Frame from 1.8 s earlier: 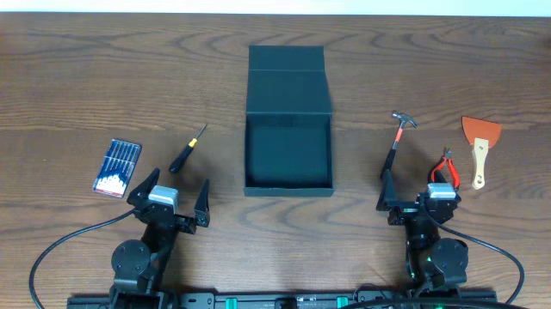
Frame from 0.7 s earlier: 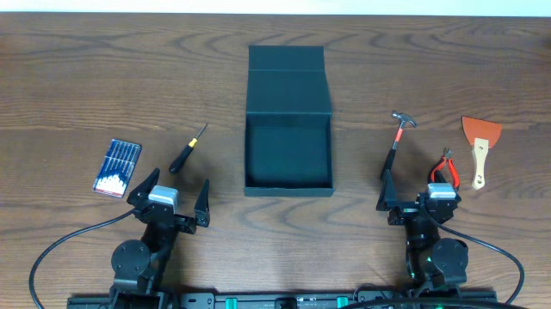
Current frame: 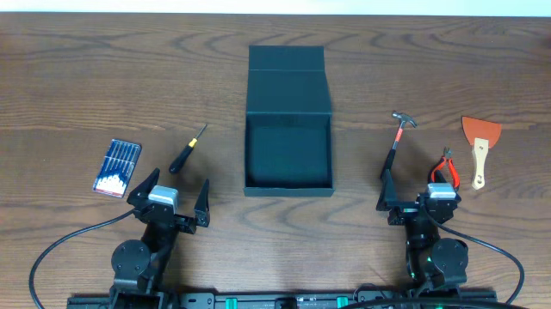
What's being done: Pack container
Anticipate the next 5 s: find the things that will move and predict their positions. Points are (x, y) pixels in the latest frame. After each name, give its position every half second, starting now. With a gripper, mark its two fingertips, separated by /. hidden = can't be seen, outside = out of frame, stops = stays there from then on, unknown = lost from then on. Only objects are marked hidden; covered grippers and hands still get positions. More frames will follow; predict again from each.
robot's left gripper: (162, 169)/(206, 182) (163, 174)/(206, 183) (141, 149)/(191, 149) (149, 159)/(196, 158) stops
robot's right gripper: (387, 171)/(434, 171) (378, 176)/(422, 172) (397, 159)/(444, 164) (415, 81)/(460, 96) (405, 114)/(445, 108) (402, 123)/(435, 108) (390, 128)/(419, 113) (388, 130)/(415, 116) (395, 132)/(418, 120) (394, 129)/(416, 118) (394, 128)/(410, 121)

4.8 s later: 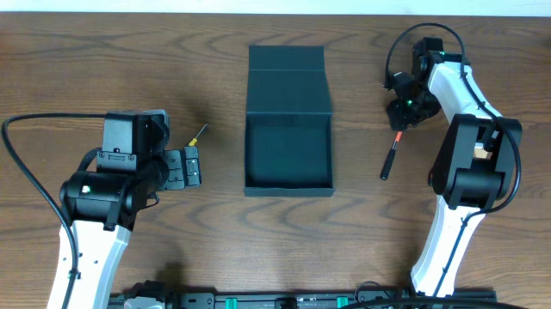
small hammer with black and orange handle: (396, 144) (393, 146) (391, 148) (389, 148) (387, 155) (396, 179) stops
robot's right gripper: (394, 128)/(413, 120) (396, 127)/(407, 122) (396, 126)/(405, 123) (396, 126)/(405, 123) (407, 121)/(407, 121) (414, 108)/(414, 108) (395, 130)/(434, 120) (426, 123)/(473, 136) (430, 148)/(470, 166) (423, 155)/(459, 172) (419, 160)/(454, 176)

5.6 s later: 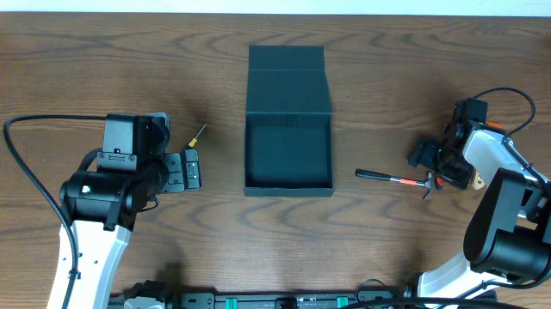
red-handled pliers: (449, 170) (445, 168) (441, 166) (431, 152) (417, 132) (385, 130) (341, 140) (296, 151) (288, 153) stops
robot's left gripper: (151, 163)/(198, 162) (151, 163)/(198, 162) (151, 163)/(198, 162) (151, 163)/(198, 162) (151, 163)/(197, 162) (131, 173)/(179, 168) stops
robot's right gripper: (415, 164)/(448, 180) (419, 159)/(442, 171) (428, 163)/(431, 165) (429, 164)/(430, 165) (421, 136)/(422, 137) (321, 114)/(322, 114) (288, 140)/(288, 139) (285, 159)/(286, 158) (281, 178)/(298, 150) (317, 102)/(362, 85) (441, 120)/(488, 143)

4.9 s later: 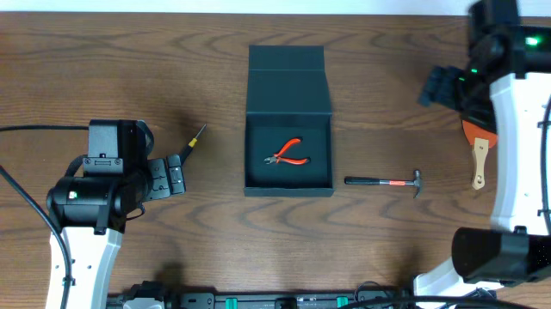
small hammer with black and orange handle: (386, 182) (386, 182) (386, 182) (386, 182) (384, 181) (381, 178) (381, 173) (381, 175) (384, 172) (370, 154) (314, 129)
robot's right gripper: (432, 106)/(481, 127) (418, 153)/(457, 175) (398, 174)/(434, 194) (397, 175)/(428, 193) (405, 177)/(422, 187) (410, 179)/(418, 184) (410, 179)/(417, 183) (410, 181)/(417, 185) (418, 171)/(425, 175) (423, 147)/(430, 151) (350, 105)/(359, 106)

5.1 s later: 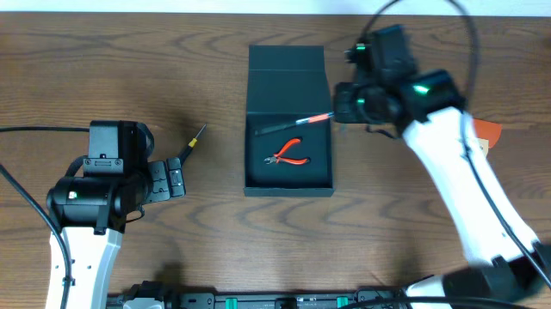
small hammer with black and orange handle: (300, 122) (292, 135) (292, 136) (292, 138) (292, 139) (291, 141) (291, 142) (289, 138) (289, 139) (289, 142) (290, 146)
robot's right gripper: (333, 107)/(341, 107) (321, 123)/(328, 123) (323, 126)/(330, 126) (323, 126)/(330, 126) (319, 125)/(326, 125) (319, 127)/(326, 127) (319, 129)/(326, 129) (318, 123)/(325, 123) (317, 123)/(324, 122) (314, 128)/(321, 127) (311, 130)/(329, 128)

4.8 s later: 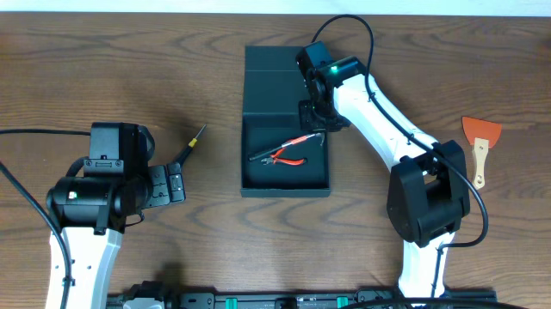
orange scraper with wooden handle: (480, 149) (480, 149) (480, 149) (480, 149) (480, 149) (480, 149) (480, 149) (480, 149) (479, 149) (472, 147) (463, 146)
robot's right gripper: (313, 129)/(324, 128) (316, 128)/(332, 127) (344, 104)/(388, 103) (482, 119)/(528, 141) (474, 150)/(517, 165) (457, 153)/(496, 167) (458, 158)/(494, 172) (463, 161)/(487, 171) (470, 164)/(480, 167) (472, 164)/(476, 165) (443, 138)/(447, 139)

